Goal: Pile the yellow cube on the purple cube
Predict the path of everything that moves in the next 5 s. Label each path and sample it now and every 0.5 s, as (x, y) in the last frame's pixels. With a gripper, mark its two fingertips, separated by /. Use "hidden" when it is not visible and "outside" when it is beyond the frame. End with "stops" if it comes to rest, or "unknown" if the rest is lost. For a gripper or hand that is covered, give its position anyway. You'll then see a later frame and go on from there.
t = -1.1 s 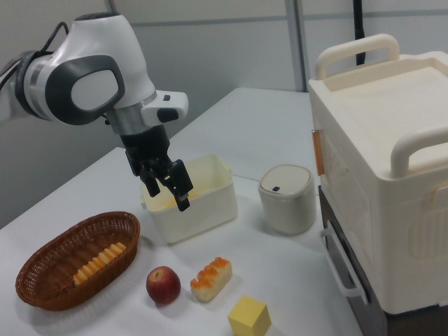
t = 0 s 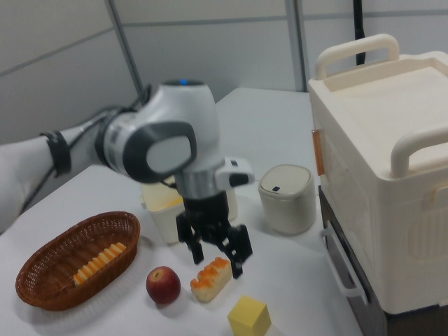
yellow cube: (249, 318) (249, 318) (249, 318) (252, 319) (263, 318) hidden hidden hidden hidden hidden hidden
gripper: (237, 276)/(202, 263) (255, 313)/(220, 300) (266, 328)/(231, 315) (266, 332)/(237, 321) (272, 329)/(250, 321) outside outside outside outside outside outside

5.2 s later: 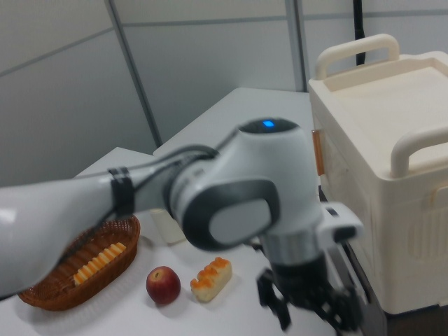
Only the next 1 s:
gripper: outside/(290, 329) (266, 259)/(233, 245) (197, 220)/(172, 209)

